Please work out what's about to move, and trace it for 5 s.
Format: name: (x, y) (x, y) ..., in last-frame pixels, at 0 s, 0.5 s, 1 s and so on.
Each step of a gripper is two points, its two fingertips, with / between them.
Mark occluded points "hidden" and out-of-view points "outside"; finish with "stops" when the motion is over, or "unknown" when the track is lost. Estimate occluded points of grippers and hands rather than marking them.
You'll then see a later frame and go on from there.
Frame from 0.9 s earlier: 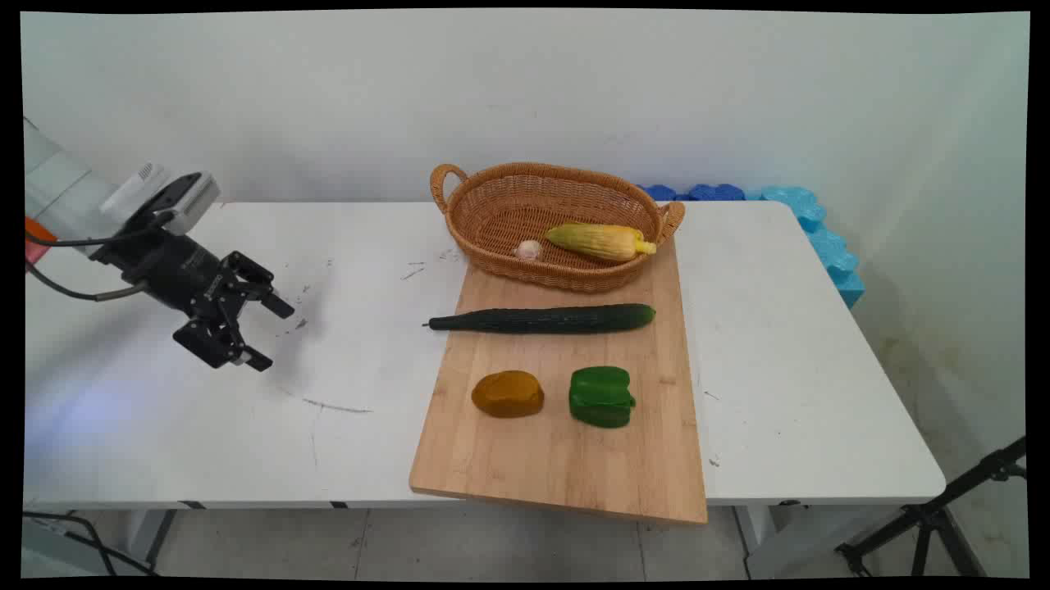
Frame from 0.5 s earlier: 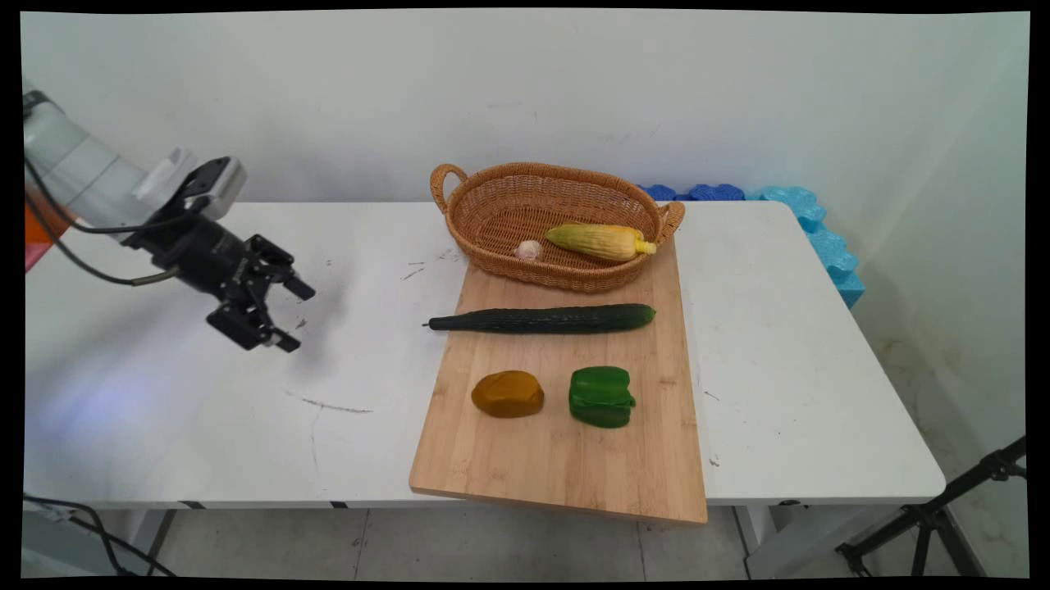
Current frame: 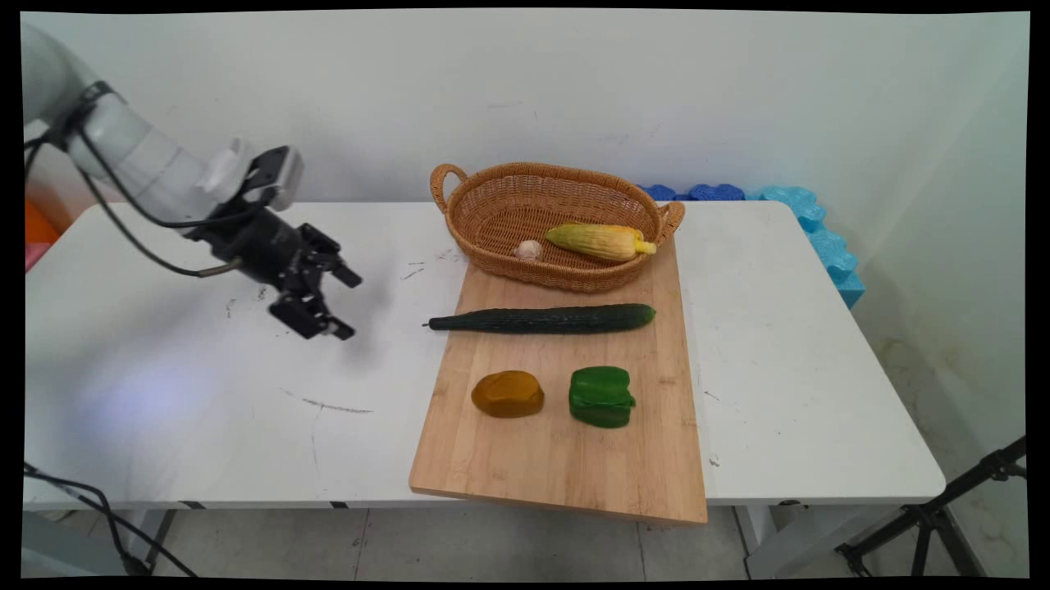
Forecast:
dark green cucumber: (545, 320) (545, 320) (545, 320) (545, 320) (545, 320) (545, 320) (548, 320) (553, 315) (552, 288) (547, 256) (542, 222)
black robot gripper: (349, 334)/(359, 282) (434, 342)/(435, 288) (500, 343)/(495, 288) (528, 341)/(522, 288) (534, 344)/(528, 294) (538, 336)/(534, 310) (540, 334)/(536, 311) (544, 328)/(541, 305) (541, 300)/(538, 278) (535, 267)/(533, 246) (530, 232)/(530, 211)

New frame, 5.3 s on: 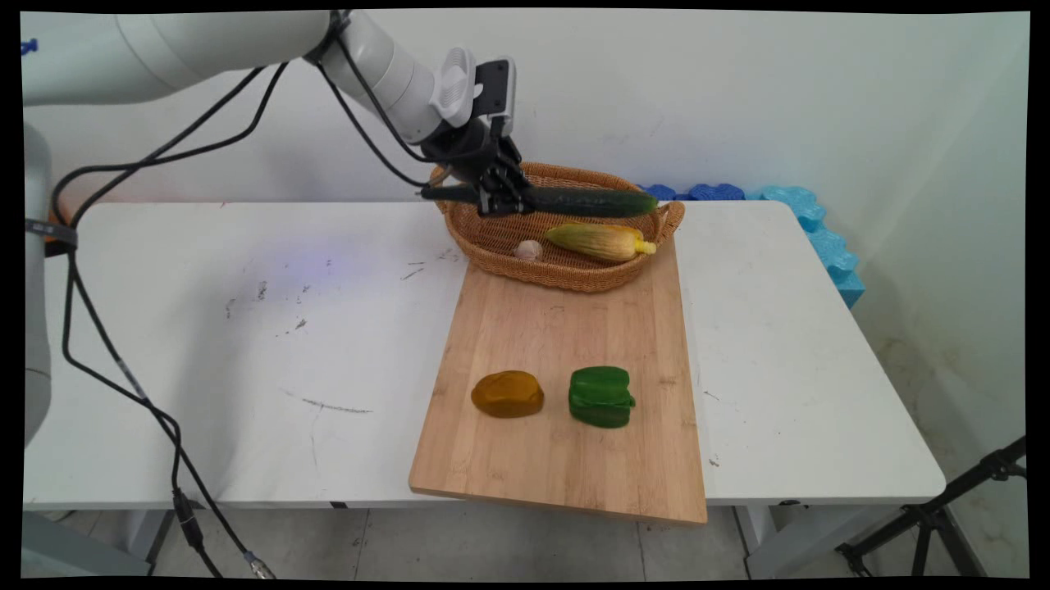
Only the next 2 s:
dark green cucumber: (541, 200) (543, 183) (547, 174) (549, 188) (548, 203)
black robot gripper: (528, 208)/(530, 188) (528, 190)/(533, 171) (529, 180)/(536, 162) (527, 191)/(542, 159) (523, 202)/(546, 152)

